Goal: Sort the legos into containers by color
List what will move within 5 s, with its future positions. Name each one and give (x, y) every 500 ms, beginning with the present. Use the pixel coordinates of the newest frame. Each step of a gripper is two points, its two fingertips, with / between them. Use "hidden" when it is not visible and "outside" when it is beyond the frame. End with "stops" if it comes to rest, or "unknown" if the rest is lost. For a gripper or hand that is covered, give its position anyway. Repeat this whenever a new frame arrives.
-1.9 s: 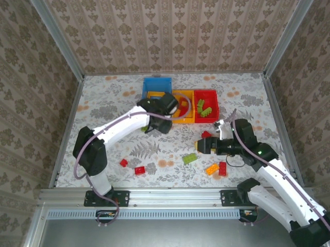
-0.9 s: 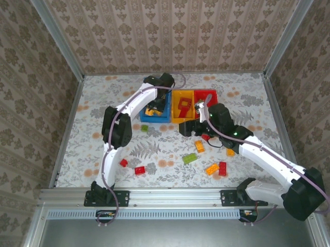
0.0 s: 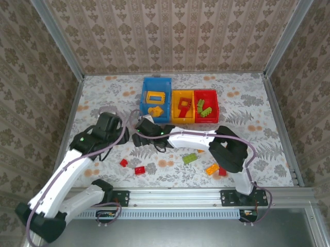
yellow brick with black stripes: (200, 146) (200, 146) (200, 146) (200, 146) (200, 146) (200, 146) (200, 146) (200, 146) (199, 147) (174, 128) (162, 105)
robot's left gripper: (112, 134)/(124, 132) (105, 144)/(118, 142) (103, 148)/(116, 147) (113, 142)/(126, 142) (160, 125)/(171, 128) (180, 117)/(191, 122) (191, 130)/(202, 136) (191, 144)/(205, 147) (194, 147)/(203, 148) (175, 134)/(180, 134) (154, 102)/(159, 101)
robot's right gripper: (138, 138)/(153, 133) (139, 136)/(153, 134) (142, 130)/(149, 130) (156, 133)/(162, 132) (204, 104)/(209, 106) (202, 99)/(211, 103) (208, 96)/(220, 100) (228, 115)/(245, 121) (230, 121)/(248, 126) (211, 130)/(225, 130) (173, 130)/(185, 126)

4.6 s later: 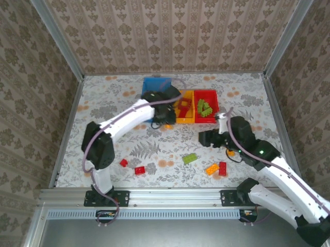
yellow brick with black stripes: (168, 123) (160, 101) (163, 105) (166, 108) (166, 108) (166, 108) (166, 108) (166, 108) hidden hidden hidden
long green brick: hidden (119, 132) (119, 132) (119, 132) (119, 132) (119, 132) hidden hidden hidden (208, 106) (208, 103)
robot's left gripper: (165, 123)/(170, 123) (156, 100)/(161, 100) (156, 104)/(165, 102) (149, 99)/(157, 98) (117, 129)/(126, 125) (106, 146)/(115, 141) (102, 146)/(112, 141) (106, 144)/(115, 139) (147, 129)/(157, 127) (177, 114)/(187, 115) (180, 116)/(190, 118)
robot's right gripper: (200, 133)/(213, 131) (169, 126)/(182, 122) (166, 124)/(179, 120) (162, 131)/(174, 125) (136, 149)/(146, 140) (121, 140)/(132, 132) (117, 133)/(123, 129) (133, 142)/(137, 138) (184, 111)/(189, 110) (205, 99)/(210, 100) (203, 99)/(213, 99)

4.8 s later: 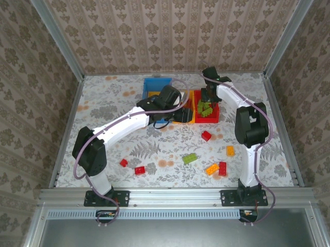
small red brick: (124, 163) (124, 163) (124, 163) (124, 163) (124, 163) hidden hidden hidden hidden (184, 108) (184, 108)
robot's left gripper: (180, 115)/(190, 117) (168, 124)/(179, 125) (121, 161)/(136, 154) (119, 169)/(129, 157) (122, 167)/(127, 161) (131, 148)/(136, 145) (175, 114)/(181, 114) (179, 109)/(184, 109) (178, 109)/(186, 110) (177, 95)/(183, 96) (166, 128)/(174, 130)
robot's right gripper: (205, 99)/(212, 99) (199, 95)/(209, 95) (166, 138)/(175, 132) (155, 155)/(160, 146) (154, 157)/(159, 147) (163, 137)/(171, 129) (196, 111)/(209, 111) (200, 114)/(214, 115) (201, 118)/(215, 118) (205, 123)/(219, 123) (219, 133)/(234, 137)

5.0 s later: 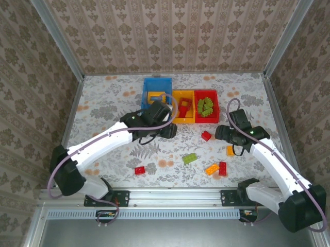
square red brick: (206, 136) (206, 136) hidden (206, 135) (205, 134) hidden (178, 113) hidden hidden (178, 114) (178, 114)
robot's left gripper: (166, 128)/(174, 130) (164, 139)/(172, 141) (158, 140)/(167, 141) (157, 139)/(167, 141) (156, 138)/(166, 140) (157, 129)/(166, 130) (153, 129)/(163, 130) (163, 131)/(173, 132) (201, 151)/(208, 162) (208, 165)/(213, 177) (210, 167)/(214, 175)
robot's right gripper: (219, 133)/(234, 137) (214, 138)/(226, 141) (202, 139)/(216, 143) (200, 135)/(213, 138) (199, 131)/(205, 132) (178, 106)/(185, 107) (176, 104)/(187, 107) (185, 101)/(196, 103) (223, 117)/(236, 123) (234, 118)/(246, 130) (232, 119)/(243, 130)

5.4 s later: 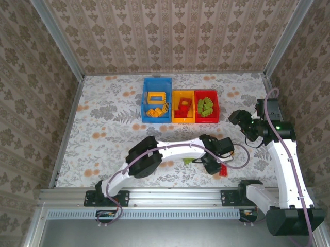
long green brick: (190, 158) (190, 158) (190, 158) (190, 158) (190, 158) (191, 157) (192, 155) (194, 147) (197, 129) (200, 112) hidden
robot's left gripper: (210, 166)/(212, 170) (185, 127)/(189, 130) (154, 101)/(159, 103) (151, 103)/(158, 106) (150, 96)/(160, 100) (150, 122)/(161, 125) (150, 127)/(162, 130) (149, 127)/(161, 129) (155, 135)/(166, 137) (171, 124)/(181, 126) (188, 124)/(199, 129)
robot's right gripper: (232, 119)/(242, 130) (213, 116)/(225, 121) (182, 116)/(193, 116) (180, 114)/(191, 114) (183, 121)/(195, 119) (190, 159)/(203, 154) (192, 167)/(206, 160) (188, 151)/(201, 147) (192, 146)/(197, 145) (206, 107)/(211, 108) (199, 103)/(210, 105)

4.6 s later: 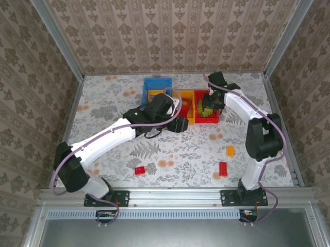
medium yellow brick: (230, 151) (230, 151) (230, 151) (230, 151) hidden hidden hidden hidden hidden (159, 105) (159, 107)
robot's left gripper: (175, 121)/(186, 124) (191, 126)/(201, 131) (207, 133)/(219, 137) (220, 147)/(234, 151) (220, 149)/(234, 153) (222, 149)/(232, 153) (214, 146)/(220, 149) (187, 123)/(193, 125) (153, 100)/(158, 100) (155, 104)/(163, 104) (155, 108)/(167, 108)
robot's right gripper: (205, 105)/(210, 106) (200, 103)/(211, 104) (226, 90)/(241, 96) (240, 100)/(256, 108) (240, 107)/(257, 114) (240, 108)/(256, 116) (237, 111)/(253, 118) (226, 113)/(240, 117) (183, 126)/(195, 123) (178, 127)/(191, 124) (208, 143)/(221, 147)

